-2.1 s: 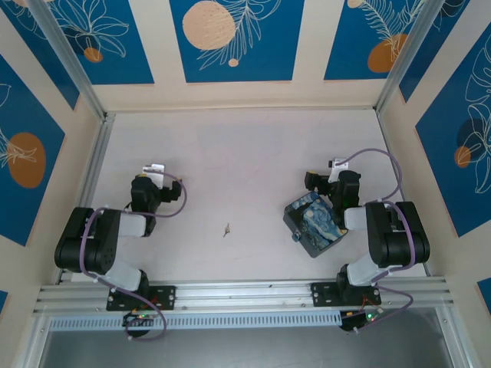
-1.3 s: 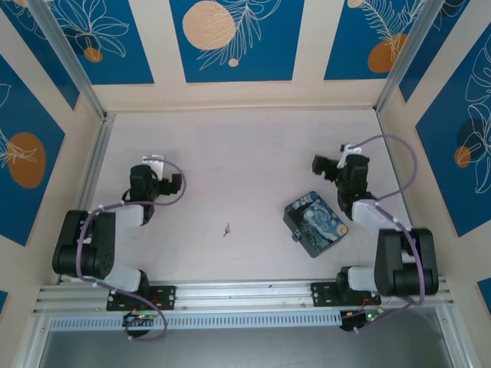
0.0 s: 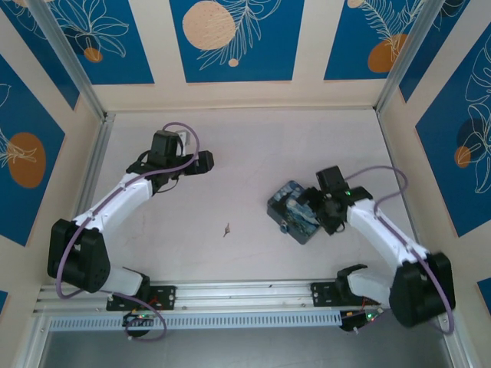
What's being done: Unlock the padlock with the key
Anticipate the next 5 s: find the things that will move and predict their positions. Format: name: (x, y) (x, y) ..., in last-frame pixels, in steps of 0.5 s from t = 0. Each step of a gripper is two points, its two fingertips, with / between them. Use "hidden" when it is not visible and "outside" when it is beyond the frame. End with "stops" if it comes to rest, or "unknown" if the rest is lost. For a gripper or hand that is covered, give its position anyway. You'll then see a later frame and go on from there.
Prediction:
Starry Night tin box: (296, 212) (251, 184) (245, 182) (246, 183) (246, 186) (247, 189) stops
small blue padlock: (284, 228) (248, 205) (246, 202) (246, 204) (247, 207) (248, 210) hidden hidden (248, 211) stops
robot's left gripper: (185, 163)/(209, 160) (187, 167)/(211, 162) (197, 178)/(220, 171) (215, 179)/(236, 169) (221, 183)/(241, 172) (221, 191)/(241, 181) (198, 180)/(221, 171) (172, 186)/(192, 171) (170, 190)/(187, 173) stops
robot's right gripper: (303, 203)/(323, 224) (254, 167)/(276, 180) (261, 178)/(281, 188) (253, 174)/(271, 184) (253, 180)/(270, 190) (260, 184)/(280, 196) (266, 192)/(288, 201) (227, 221)/(242, 225) (218, 221)/(230, 224) (223, 224)/(234, 226) (225, 224)/(234, 226)

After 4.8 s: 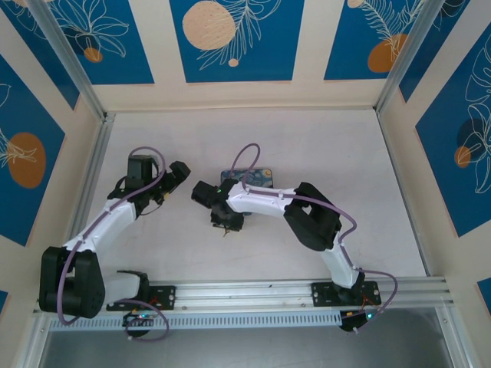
small metal keys on a ring: (226, 230) (226, 230) hidden hidden hidden hidden hidden (271, 182) stops
robot's left gripper: (170, 189)/(186, 171) (170, 189)/(186, 171) (170, 189)/(186, 171) (170, 190)/(186, 173) (170, 190)/(186, 173) (173, 191)/(189, 174) (201, 198)/(217, 181) (246, 188)/(257, 177) (257, 187)/(266, 178) (262, 185)/(269, 179) (264, 185)/(269, 180)
robot's right gripper: (225, 224)/(234, 226) (224, 224)/(235, 226) (225, 228)/(237, 230) (225, 230)/(237, 232) (227, 229)/(233, 230) (246, 235)/(246, 235) (266, 215)/(266, 215) (276, 185)/(276, 185) stops

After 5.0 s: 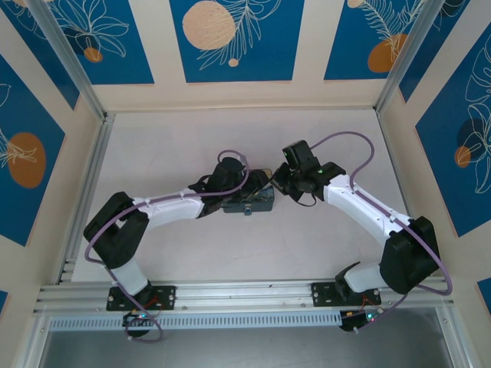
small metal keys on a ring: (271, 181) (271, 181) (271, 177) (271, 168) (271, 158) (271, 155) stops
robot's left gripper: (264, 185)/(269, 180) (269, 180)/(269, 180) (268, 177)/(268, 177) (264, 159)/(264, 159) (267, 151)/(267, 151) (268, 146)/(268, 146) stops
robot's right gripper: (276, 183)/(276, 183) (275, 183)/(275, 183) (287, 166)/(302, 186) (281, 151)/(286, 158) (277, 154)/(279, 157) (273, 154)/(274, 156) (272, 149)/(273, 151) stops

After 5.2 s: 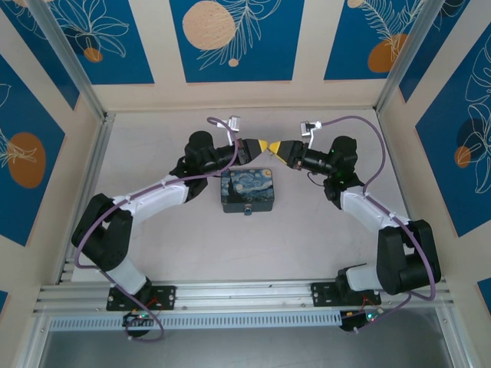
small metal keys on a ring: (270, 152) (269, 153) (268, 153) (268, 153) (268, 153) (265, 154) (265, 155) (266, 157) (268, 161) (265, 162) (261, 163)
robot's left gripper: (266, 144)/(266, 144) (266, 143)/(266, 143) (265, 143)/(265, 143) (264, 143)/(264, 143) (264, 142)/(264, 142) (263, 143)/(263, 143) (263, 145)/(263, 145) (262, 146)/(262, 146) (247, 142)/(255, 138) (244, 160)/(254, 154) (255, 158)/(258, 153)
robot's right gripper: (270, 146)/(271, 148) (268, 148)/(269, 149) (269, 147)/(269, 148) (270, 147)/(270, 147) (268, 150)/(269, 151) (265, 151)/(266, 152) (267, 150)/(267, 150) (268, 151)/(268, 151) (272, 158)/(272, 158) (268, 163)/(268, 163) (262, 162)/(262, 162)

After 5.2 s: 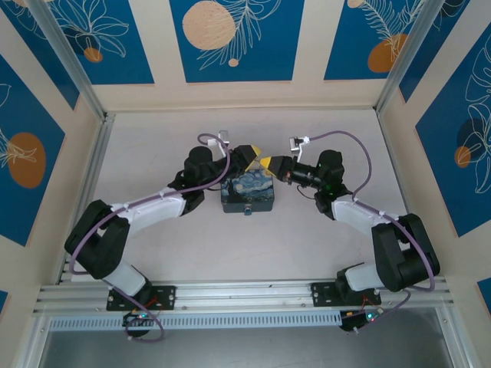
small metal keys on a ring: (259, 164) (259, 163) (259, 162) (261, 160) (263, 156) (265, 150) stops
robot's left gripper: (257, 156)/(260, 151) (259, 156)/(260, 153) (259, 154)/(259, 154) (259, 155)/(259, 155) (263, 143)/(263, 143) (265, 137)/(265, 137) (266, 135)/(266, 135) stops
robot's right gripper: (262, 161)/(262, 161) (261, 159)/(261, 159) (262, 158)/(262, 158) (281, 149)/(285, 160) (287, 146)/(294, 157) (281, 134)/(281, 136) (271, 135)/(271, 137) (269, 136)/(269, 137) (269, 137)/(269, 138) stops

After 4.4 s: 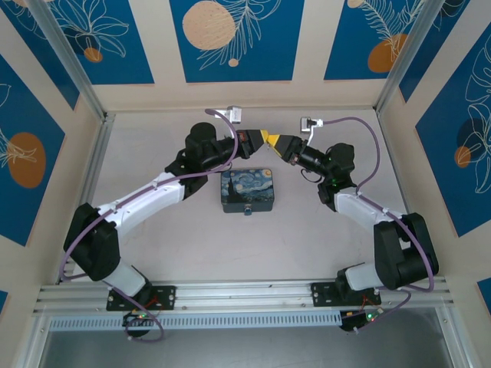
Starry Night tin box: (247, 190) (247, 190) (247, 190) (247, 190) (247, 190) (248, 189) (248, 189) (250, 186) (252, 182) stops
small metal keys on a ring: (268, 144) (267, 147) (267, 149) (268, 159) (267, 169) (263, 177) (259, 186) stops
robot's left gripper: (267, 134)/(267, 134) (266, 133)/(266, 133) (265, 133)/(267, 133) (232, 158)/(252, 156) (234, 217)/(255, 221) (236, 215)/(257, 223) (241, 215)/(261, 224) (252, 209)/(271, 216) (254, 202)/(270, 202) stops
robot's right gripper: (268, 137)/(268, 138) (268, 140)/(268, 140) (268, 141)/(268, 141) (272, 155)/(272, 155) (263, 174)/(263, 174) (260, 179)/(260, 179) stops

